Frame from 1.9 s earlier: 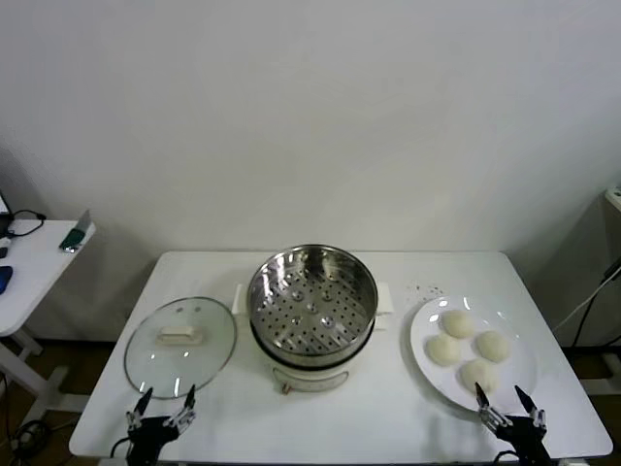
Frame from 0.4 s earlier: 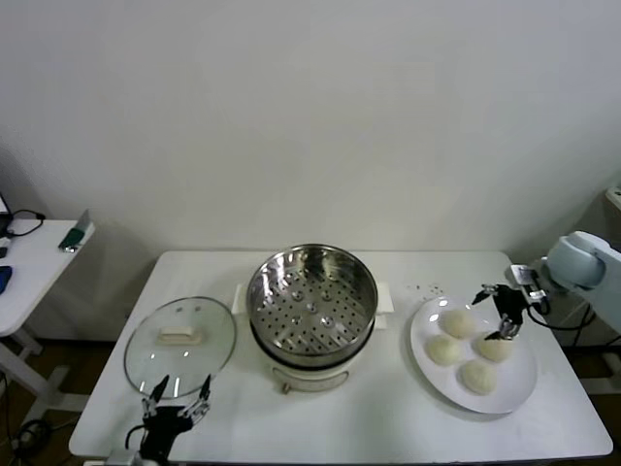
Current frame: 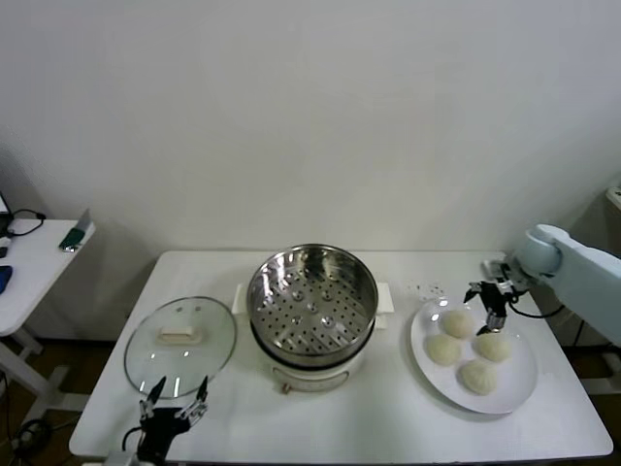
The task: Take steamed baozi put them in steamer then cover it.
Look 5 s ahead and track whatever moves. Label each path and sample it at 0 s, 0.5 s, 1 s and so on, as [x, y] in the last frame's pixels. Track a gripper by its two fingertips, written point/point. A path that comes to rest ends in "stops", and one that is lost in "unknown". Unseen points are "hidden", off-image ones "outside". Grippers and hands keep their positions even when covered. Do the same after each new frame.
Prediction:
white baozi: [458, 323] [456, 322] [450, 317] [388, 257] [337, 252] [314, 275] [310, 281] stops
robot's left gripper: [169, 374]/[209, 373] [167, 376]/[208, 375] [167, 375]/[208, 373] [168, 373]/[209, 372] [170, 363]/[211, 363] [170, 363]/[211, 363] [169, 363]/[210, 362] [172, 361]/[213, 361] [172, 361]/[213, 361] [168, 366]/[209, 366] [167, 368]/[209, 368]
robot's right gripper: [469, 306]/[481, 338] [458, 310]/[469, 337] [454, 305]/[463, 326] [389, 230]/[407, 249] [317, 247]/[343, 255] [307, 277]/[331, 280] [299, 273]/[334, 277] [356, 232]/[386, 256] [437, 285]/[452, 320] [448, 327]/[460, 362] [449, 334]/[458, 366]

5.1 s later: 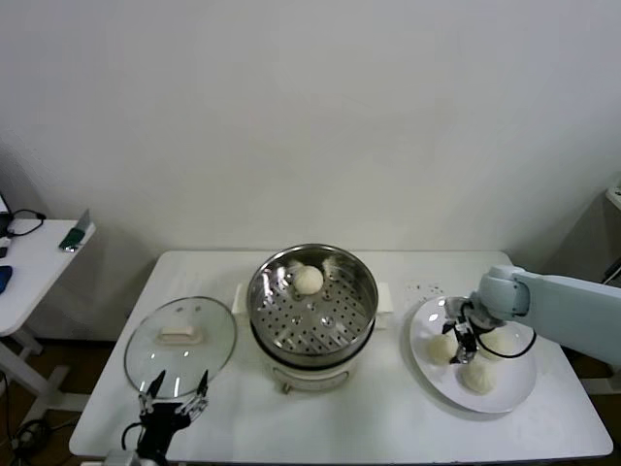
white baozi: [443, 349] [436, 341] [424, 271] [366, 283] [308, 294] [283, 305] stops
robot's right gripper: [448, 336]/[456, 365] [442, 328]/[449, 355] [429, 258]/[435, 286] [332, 231]/[339, 262] [296, 278]/[304, 307] [289, 292]/[297, 319] [286, 285]/[297, 319] [360, 259]/[375, 294] [464, 321]/[480, 360] [475, 351]/[489, 390] [479, 362]/[490, 394]

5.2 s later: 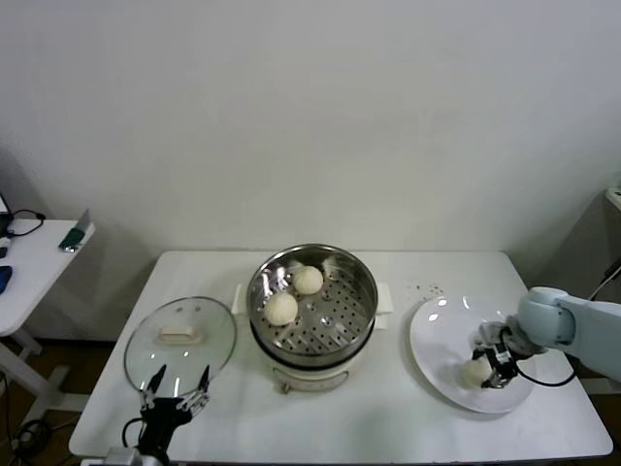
white baozi: [476, 373] [457, 308] [383, 297] [332, 307] [319, 334] stops
robot's right gripper: [478, 362]/[488, 389] [454, 298]/[469, 323] [358, 248]/[385, 263] [321, 306]/[350, 309] [309, 335]/[337, 336] [304, 324]/[343, 326] [367, 265]/[406, 283] [478, 284]/[504, 318] [501, 322]/[518, 358] [493, 327]/[507, 362] [492, 328]/[503, 359]

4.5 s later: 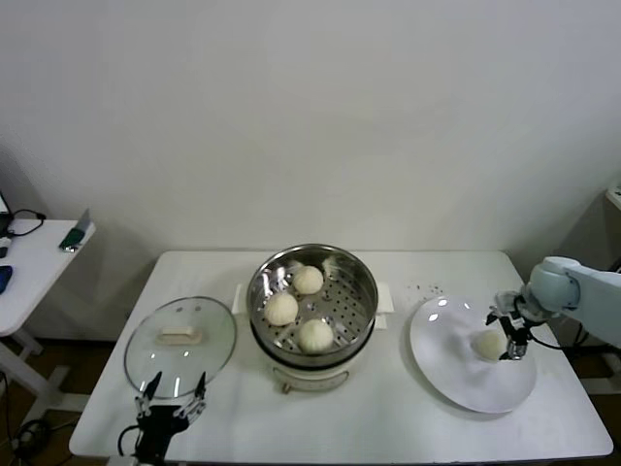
white baozi: [491, 345] [490, 343] [484, 334] [449, 280] [396, 261] [343, 283] [338, 298] [340, 304] stops
robot's left gripper: [163, 369]/[206, 369] [164, 367]/[206, 367] [164, 366]/[206, 366] [167, 363]/[209, 363] [170, 362]/[212, 363] [167, 362]/[210, 363] [166, 361]/[208, 361] [165, 360]/[208, 360] [162, 354]/[204, 354] [165, 345]/[208, 345] [155, 332]/[200, 336]
robot's right gripper: [493, 327]/[507, 362] [492, 328]/[503, 359] [491, 331]/[499, 354] [463, 274]/[472, 298] [384, 237]/[394, 262] [347, 271]/[355, 296] [344, 290]/[351, 314] [339, 282]/[348, 316] [330, 237]/[327, 274] [399, 194]/[372, 218] [472, 248]/[437, 260]

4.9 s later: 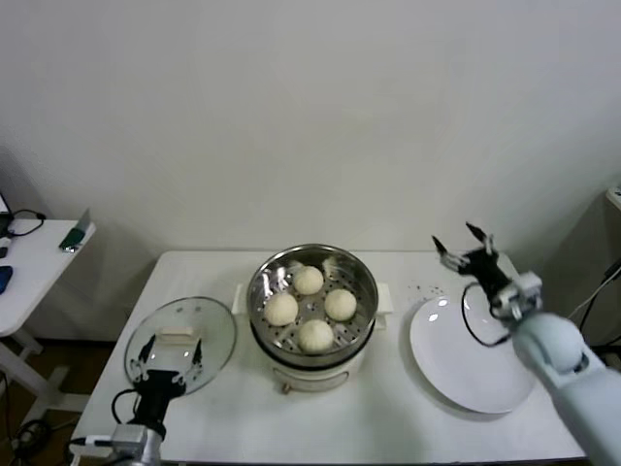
glass lid with white handle: [180, 347] [180, 347] [180, 347] [180, 347] [180, 347] [180, 347] [168, 339] [158, 308] [192, 287] [258, 285] [306, 289]
robot's left gripper: [158, 334]/[202, 338] [130, 314]/[172, 328] [155, 321]/[174, 341] [162, 319]/[172, 339] [169, 309]/[175, 328] [174, 317]/[175, 323] [167, 316]/[168, 318] [133, 278]/[135, 280] [160, 246]/[162, 248] [234, 243]/[236, 246] [296, 249]/[297, 251]
robot's right gripper: [462, 223]/[428, 237] [494, 337]/[456, 343] [491, 364]/[452, 367] [492, 369]/[452, 371] [495, 370]/[455, 372] [494, 371]/[454, 373] [497, 370]/[456, 371] [500, 370]/[458, 372] [497, 365]/[456, 369] [493, 361]/[453, 365] [496, 358]/[455, 362]

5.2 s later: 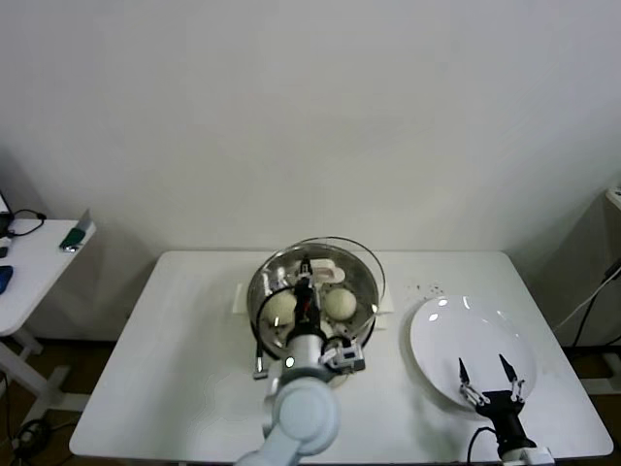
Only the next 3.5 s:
robot's left gripper: [306, 252]/[307, 255] [308, 258]/[309, 261] [304, 260]/[305, 263] [307, 260]/[308, 270] [294, 253]/[306, 282] [204, 261]/[244, 283] [153, 298]/[197, 305] [155, 319]/[196, 323]
robot's right gripper: [496, 358]/[456, 361] [498, 357]/[458, 361] [500, 359]/[459, 362] [499, 356]/[458, 360] [499, 351]/[458, 353] [499, 348]/[458, 348] [500, 352]/[460, 352] [501, 354]/[461, 354]

